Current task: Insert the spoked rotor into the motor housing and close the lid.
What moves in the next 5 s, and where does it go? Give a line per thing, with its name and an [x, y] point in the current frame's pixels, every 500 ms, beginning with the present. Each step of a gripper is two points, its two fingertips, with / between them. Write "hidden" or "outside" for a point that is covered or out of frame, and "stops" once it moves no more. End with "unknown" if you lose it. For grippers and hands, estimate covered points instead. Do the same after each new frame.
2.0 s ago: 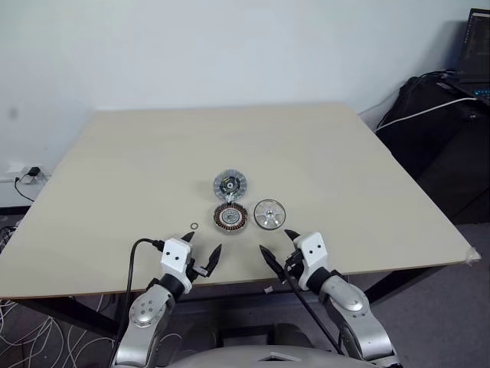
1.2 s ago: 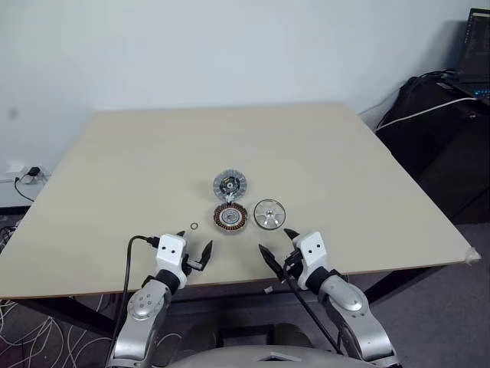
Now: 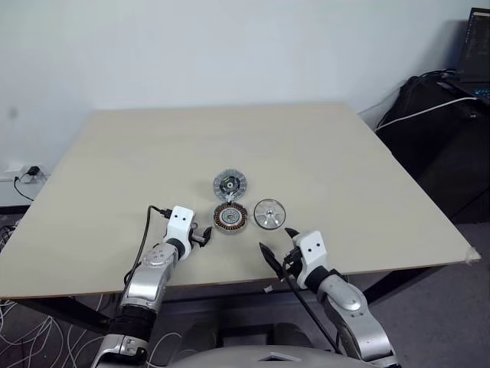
small metal washer ring: [194, 225] [194, 225] [194, 225] [200, 224] [225, 216] [231, 216] stops
left gripper: [184, 222]/[211, 227] [185, 222]/[212, 227] [190, 223]/[201, 224] [197, 222]/[203, 224] [222, 214]/[228, 216] [227, 212]/[237, 216] [223, 210]/[242, 217] [216, 205]/[236, 211] [179, 221]/[188, 222] stops
right gripper: [259, 242]/[285, 228] [260, 242]/[286, 228] [260, 242]/[286, 228] [260, 242]/[286, 228] [260, 242]/[286, 228] [260, 242]/[286, 228] [260, 242]/[286, 228] [259, 242]/[285, 227] [250, 229]/[266, 218] [237, 220]/[241, 217] [229, 219]/[233, 215]

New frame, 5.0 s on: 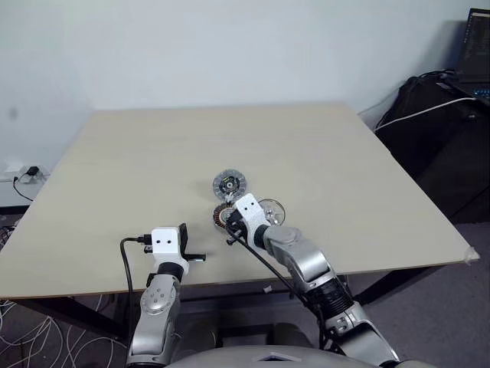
left gripper: [181, 224]/[185, 223] [189, 225]/[193, 225] [199, 234]/[203, 235] [202, 236]/[205, 237] stops
right gripper: [229, 219]/[233, 215] [225, 219]/[229, 215] [224, 219]/[227, 215] [219, 217]/[223, 214] [219, 217]/[223, 214] [220, 216]/[224, 213] [220, 216]/[224, 213] [246, 205]/[254, 202] [271, 195]/[283, 190] [271, 209]/[282, 214] [265, 208]/[272, 217]

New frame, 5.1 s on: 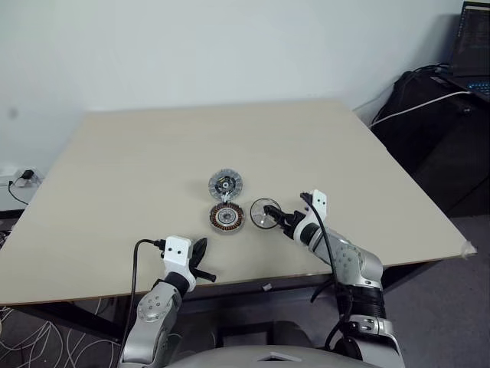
silver spoked rotor: [266, 213] [263, 212] [261, 208] [267, 201] [244, 210] [229, 201] [219, 209] [218, 212] stops
right gripper: [264, 207]/[270, 215] [260, 209]/[263, 213] [262, 209]/[265, 212] [270, 202]/[272, 206] [248, 210]/[251, 214] [235, 201]/[237, 205] [224, 205]/[226, 209] [224, 212]/[227, 215] [225, 211]/[227, 215] [230, 207]/[234, 216] [237, 202]/[244, 216]

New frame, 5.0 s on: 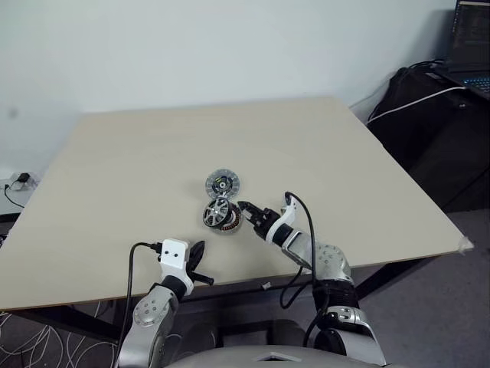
silver spoked rotor: [217, 213] [220, 213] [221, 212] [220, 212] [220, 212] [221, 212] [222, 212] [225, 212] [226, 212] [227, 212] [233, 212]
left gripper: [201, 241]/[204, 241] [185, 232]/[188, 232] [170, 220]/[174, 221] [184, 210]/[187, 213] [200, 218]/[204, 220] [204, 218]/[207, 220] [207, 218]/[209, 221] [208, 218]/[211, 220] [205, 220]/[207, 222] [211, 219]/[213, 221] [211, 215]/[213, 217]
right gripper: [237, 202]/[244, 216] [240, 210]/[245, 217] [241, 222]/[244, 221] [254, 229]/[256, 227] [252, 234]/[254, 232] stops

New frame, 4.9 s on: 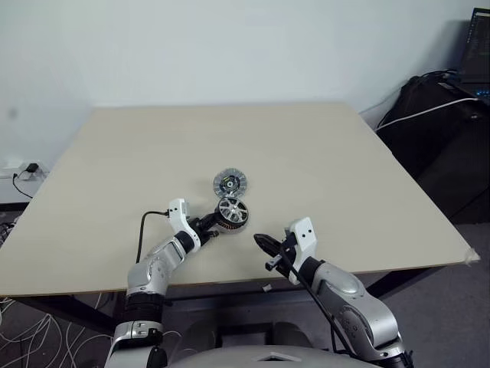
silver spoked rotor: [233, 212] [232, 215] [229, 216] [226, 216] [224, 217] [225, 217] [225, 216] [224, 216] [222, 216] [240, 210] [255, 212]
motor housing with copper coils: [231, 218] [232, 218] [229, 218] [226, 218] [224, 219] [225, 219] [225, 219] [224, 219] [222, 219] [238, 214] [250, 215]
round grey motor lid: [230, 184] [231, 184] [228, 184] [224, 185] [222, 186] [224, 186] [223, 186] [222, 186] [219, 186] [255, 185] [269, 196]
left gripper: [217, 213]/[220, 215] [184, 223]/[187, 225] [204, 231]/[208, 232] [216, 235]/[219, 236] [219, 235]/[222, 237] [220, 234]/[224, 235] [220, 241]/[222, 243] [220, 240]/[223, 242] [220, 240]/[223, 242] [222, 239]/[224, 241] [224, 239]/[227, 241]
right gripper: [253, 236]/[256, 234] [253, 235]/[256, 232] [242, 217]/[244, 214] [227, 215]/[230, 212] [222, 225]/[225, 221] [225, 225]/[226, 215] [225, 222]/[224, 213] [225, 222]/[223, 212] [224, 222]/[221, 212] [237, 215]/[238, 207] [242, 225]/[248, 207]

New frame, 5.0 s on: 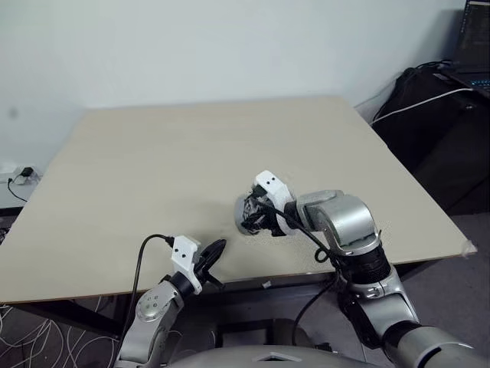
silver spoked rotor: [255, 212] [252, 223] [236, 223] [233, 224] [236, 225] [235, 224] [234, 224] [234, 225] [234, 225] [235, 225] hidden
motor housing with copper coils: [250, 215] [248, 224] [236, 226] stops
round grey motor lid: [269, 196] hidden [261, 212] [261, 212] [265, 210] [263, 209] [251, 205] [237, 218] [235, 222] stops
right gripper: [242, 225]/[248, 207] [239, 231]/[244, 215] [223, 227]/[228, 215] [196, 199]/[215, 185] [275, 198]/[294, 182] [288, 229]/[309, 214] [246, 222]/[266, 204] [223, 229]/[242, 212] [240, 219]/[240, 207] [232, 229]/[245, 205] [229, 233]/[240, 209]

